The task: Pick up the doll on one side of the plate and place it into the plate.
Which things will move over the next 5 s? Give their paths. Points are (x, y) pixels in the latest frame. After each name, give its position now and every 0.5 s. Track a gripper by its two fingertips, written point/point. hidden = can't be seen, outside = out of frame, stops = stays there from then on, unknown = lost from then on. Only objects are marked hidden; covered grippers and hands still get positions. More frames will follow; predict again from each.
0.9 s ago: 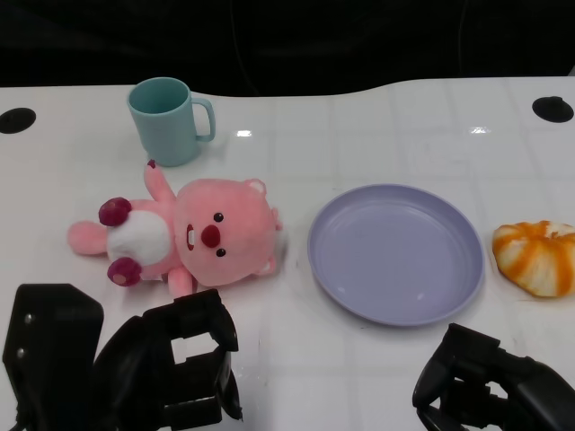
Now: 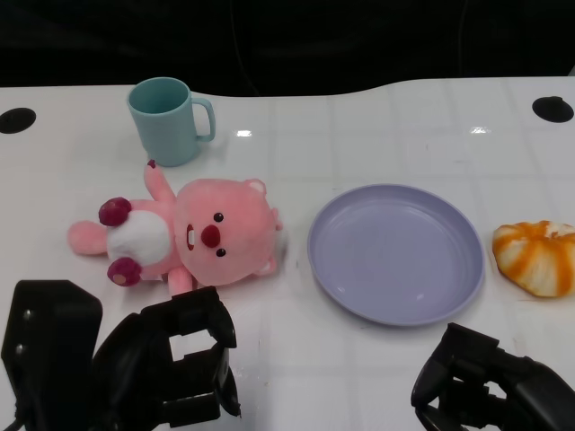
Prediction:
pink plush doll: (185, 233) (185, 233) (185, 233) (185, 233) (185, 233) (185, 233) (183, 231) (179, 225) (176, 229) (178, 246) (205, 215)
left gripper: (239, 416)/(234, 348) (243, 389)/(245, 319) (231, 313)/(244, 262) (206, 293)/(220, 219) (180, 273)/(196, 176) (166, 267)/(182, 176) (159, 265)/(171, 188) (157, 262)/(163, 201) (153, 266)/(160, 206) (153, 275)/(165, 214) (179, 248)/(190, 181)
right gripper: (418, 413)/(414, 403) (417, 413)/(413, 403) (413, 416)/(409, 406) (414, 416)/(410, 406) (414, 417)/(410, 407) (415, 418)/(412, 408) (416, 419)/(412, 410) (416, 422)/(412, 413) (415, 423)/(411, 414) (408, 416)/(404, 406) (406, 410)/(403, 400)

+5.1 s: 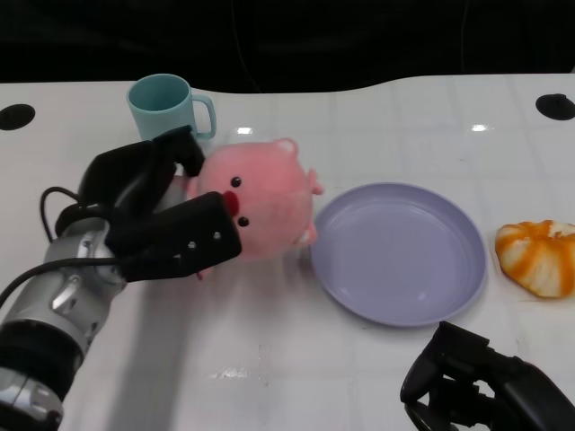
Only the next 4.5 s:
pink plush doll: (210, 209) (300, 205) (365, 209) (390, 222) (381, 231) stops
left gripper: (184, 242)/(195, 174) (267, 237)/(283, 166) (332, 239)/(348, 171) (355, 245)/(374, 178) (354, 246)/(374, 151) (346, 242)/(361, 142) (339, 237)/(348, 134) (295, 285)/(308, 212) (272, 363)/(274, 296) (255, 409)/(245, 339)
right gripper: (406, 409)/(402, 399) (402, 418)/(399, 409) (402, 425)/(399, 416) (401, 426)/(397, 417) (403, 423)/(400, 414) (406, 422)/(402, 413) (408, 422)/(404, 413) (407, 422)/(404, 413) (409, 422)/(406, 413) (414, 421)/(411, 412)

